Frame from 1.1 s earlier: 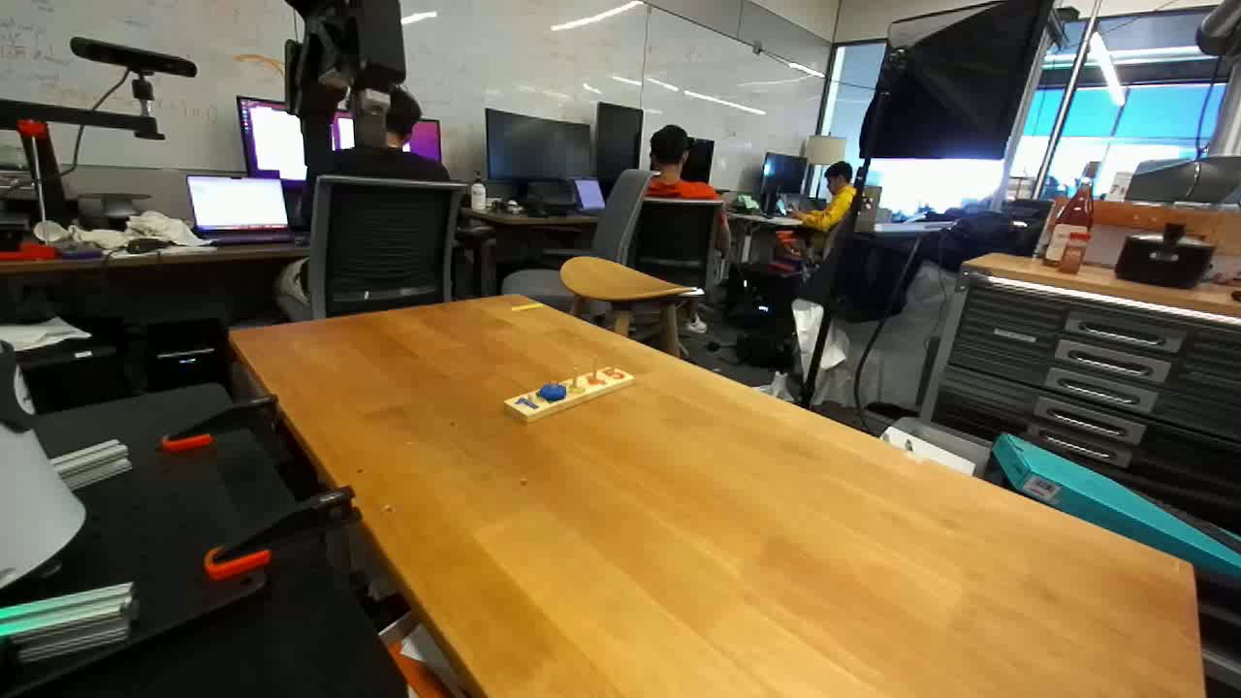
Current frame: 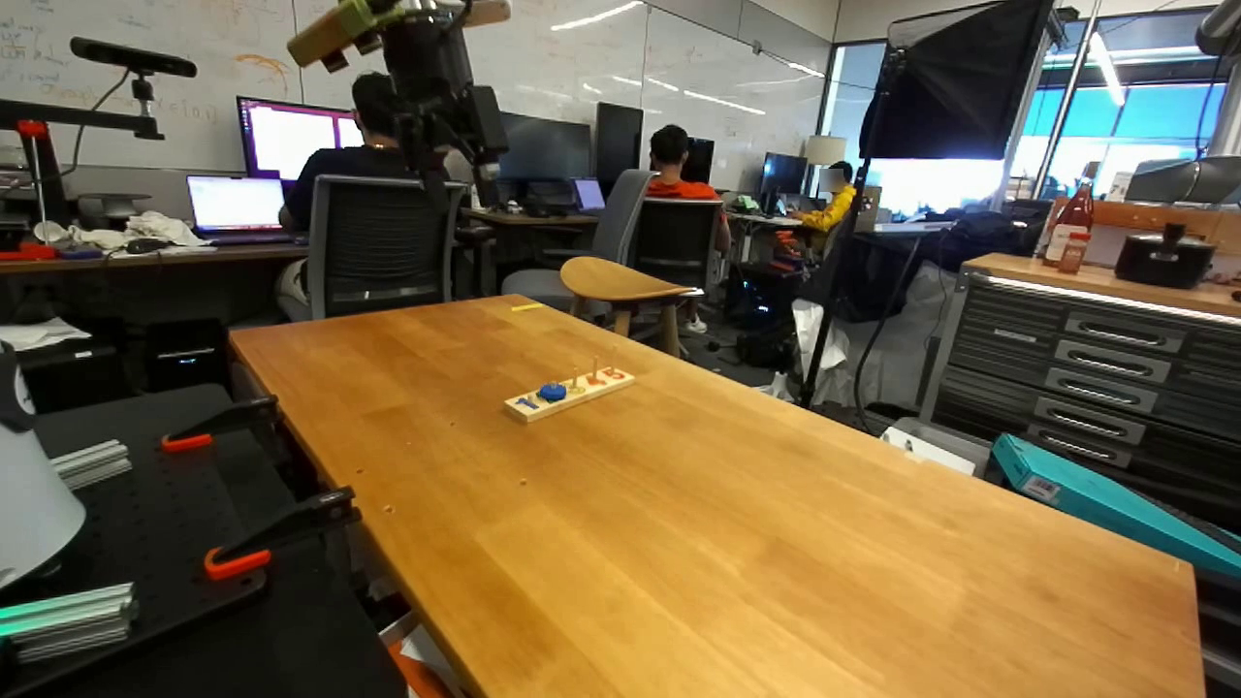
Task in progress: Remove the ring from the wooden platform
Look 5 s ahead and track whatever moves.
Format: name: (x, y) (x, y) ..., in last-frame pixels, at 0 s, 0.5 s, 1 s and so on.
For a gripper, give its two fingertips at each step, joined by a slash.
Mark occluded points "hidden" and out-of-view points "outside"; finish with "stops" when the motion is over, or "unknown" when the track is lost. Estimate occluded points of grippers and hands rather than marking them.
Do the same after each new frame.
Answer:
blue ring: (553, 392) (553, 392) (553, 392) (553, 392) (553, 392) (552, 391) (552, 390) (579, 390) (606, 390) (616, 399) (608, 418)
gripper: (490, 204)/(443, 212) (525, 284)/(485, 278) (565, 347)/(529, 333) (571, 379)/(539, 362) (572, 383)/(542, 365) (570, 393)/(545, 378) (563, 394)/(550, 386) (575, 362)/(561, 354) (631, 364)/(615, 357) (629, 415)/(613, 407) (624, 367)/(594, 355)

